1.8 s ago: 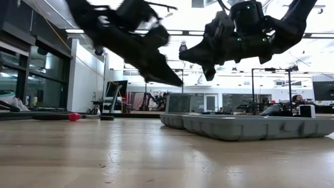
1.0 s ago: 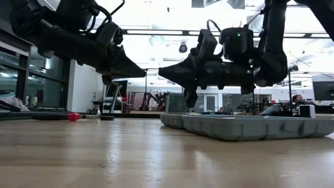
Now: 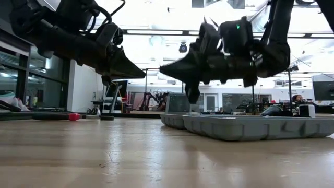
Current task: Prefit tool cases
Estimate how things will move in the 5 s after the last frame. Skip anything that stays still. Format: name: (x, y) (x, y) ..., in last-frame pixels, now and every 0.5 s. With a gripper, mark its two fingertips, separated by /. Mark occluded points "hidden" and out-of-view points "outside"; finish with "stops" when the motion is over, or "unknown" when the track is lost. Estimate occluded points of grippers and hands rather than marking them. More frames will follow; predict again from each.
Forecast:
robot's left gripper: (145, 75)/(145, 75) (145, 75)/(145, 75) (145, 75)/(145, 75) (145, 75)/(145, 75) (145, 75)/(145, 75) (145, 75)/(145, 75) (145, 75)/(145, 75) (145, 75)/(145, 75) (165, 82)/(165, 82) (195, 101)/(195, 101) (197, 123)/(197, 123)
robot's right gripper: (161, 72)/(161, 72) (163, 80)/(163, 80) (161, 73)/(161, 73) (163, 82)/(163, 82) (164, 48)/(164, 48) (162, 80)/(162, 80) (164, 66)/(164, 66) (166, 80)/(166, 80) (205, 109)/(205, 109) (207, 113)/(207, 113) (206, 121)/(206, 121)

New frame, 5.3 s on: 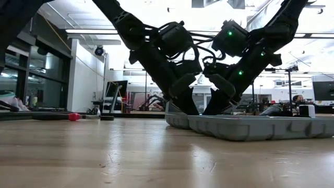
gray plastic tool case: (253, 127) (253, 128) (253, 128) (254, 128) (254, 128) (254, 128) (254, 128) (254, 128) (249, 128) (246, 127) (242, 127)
robot's left gripper: (192, 131)/(192, 131) (193, 127)/(193, 127) (188, 116)/(188, 116) (167, 104)/(167, 104) (161, 106)/(161, 106) (163, 94)/(163, 94) (145, 111)/(145, 111) (146, 98)/(146, 98) (145, 67)/(145, 67) (143, 73)/(143, 73) (143, 74)/(143, 74)
robot's right gripper: (206, 123)/(206, 123) (212, 126)/(212, 126) (209, 121)/(209, 121) (198, 103)/(198, 103) (175, 73)/(175, 73) (172, 70)/(172, 70) (169, 52)/(169, 52) (166, 70)/(166, 70) (166, 89)/(166, 89) (166, 40)/(166, 40) (161, 85)/(161, 85)

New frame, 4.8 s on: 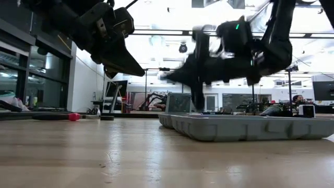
gray plastic tool case: (246, 127) (235, 127) (235, 127) (236, 127) (237, 127) (241, 127) (247, 127) (248, 127) (247, 127) (246, 128) (244, 128)
robot's left gripper: (143, 73)/(143, 73) (143, 74)/(143, 74) (143, 75)/(143, 75) (143, 75)/(143, 75) (143, 75)/(143, 75) (143, 76)/(143, 76) (143, 76)/(143, 76) (143, 77)/(143, 77) (142, 78)/(142, 78) (167, 63)/(167, 63) (191, 104)/(191, 104)
robot's right gripper: (161, 75)/(161, 75) (161, 69)/(161, 69) (151, 81)/(151, 81) (152, 72)/(152, 72) (152, 88)/(152, 88) (155, 45)/(155, 45) (152, 85)/(152, 85) (159, 45)/(159, 45) (152, 93)/(152, 93) (165, 72)/(165, 72) (198, 111)/(198, 111)

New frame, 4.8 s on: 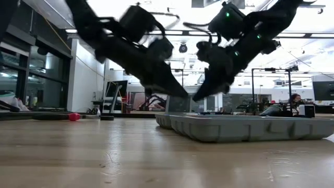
gray plastic tool case: (245, 128) (242, 128) (239, 128) (241, 128) (243, 128) (246, 129) (247, 130) (242, 129) (238, 129) stops
robot's left gripper: (187, 94)/(187, 94) (189, 119)/(189, 119) (183, 108)/(183, 108) (190, 113)/(190, 113) (188, 128)/(188, 128) (185, 130)/(185, 130) (182, 132)/(182, 132) (185, 120)/(185, 120) (194, 103)/(194, 103) (201, 51)/(201, 51) (157, 90)/(157, 90)
robot's right gripper: (193, 98)/(193, 98) (197, 125)/(197, 125) (197, 119)/(197, 119) (196, 117)/(196, 117) (199, 105)/(199, 105) (211, 96)/(211, 96) (214, 97)/(214, 97) (213, 96)/(213, 96) (214, 97)/(214, 97) (215, 97)/(215, 97) (178, 64)/(178, 64)

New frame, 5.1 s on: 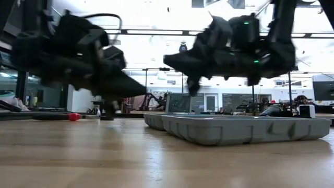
gray plastic tool case: (238, 129) (238, 129) (242, 130) (242, 130) (240, 130) (238, 130) (238, 130) (233, 129) (226, 127) (218, 126) (215, 125)
robot's left gripper: (146, 92)/(146, 92) (120, 94)/(120, 94) (120, 96)/(120, 96) (120, 96)/(120, 96) (120, 96)/(120, 96) (120, 96)/(120, 96) (120, 97)/(120, 97) (154, 98)/(154, 98) (170, 121)/(170, 121) (167, 100)/(167, 100) (179, 104)/(179, 104)
robot's right gripper: (167, 60)/(167, 60) (143, 74)/(143, 74) (151, 73)/(151, 73) (151, 88)/(151, 88) (150, 89)/(150, 89) (150, 63)/(150, 63) (152, 71)/(152, 71) (203, 95)/(203, 95) (239, 120)/(239, 120) (236, 123)/(236, 123) (230, 125)/(230, 125)

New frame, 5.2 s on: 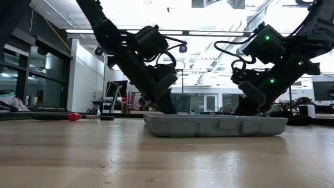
gray plastic tool case: (215, 125) (214, 125) (214, 125) (214, 125) (214, 125) (214, 125) (214, 125) (214, 125) (212, 125) (208, 125) (208, 125)
black tape roll: (107, 118) (107, 118) (107, 118) (107, 118) (107, 118) (108, 117) (114, 115) (142, 108) (158, 104) hidden (149, 112)
robot's left gripper: (176, 117)/(176, 117) (173, 96)/(173, 96) (131, 95)/(131, 95) (115, 103)/(117, 104) (111, 113)/(113, 115) (109, 118)/(109, 119) (120, 116)/(120, 116) (151, 99)/(151, 99) (158, 116)/(158, 116) (155, 108)/(155, 108) (153, 112)/(153, 112)
robot's right gripper: (229, 125)/(229, 125) (230, 125)/(230, 125) (232, 126)/(232, 126) (236, 127)/(236, 127) (238, 126)/(238, 126) stops

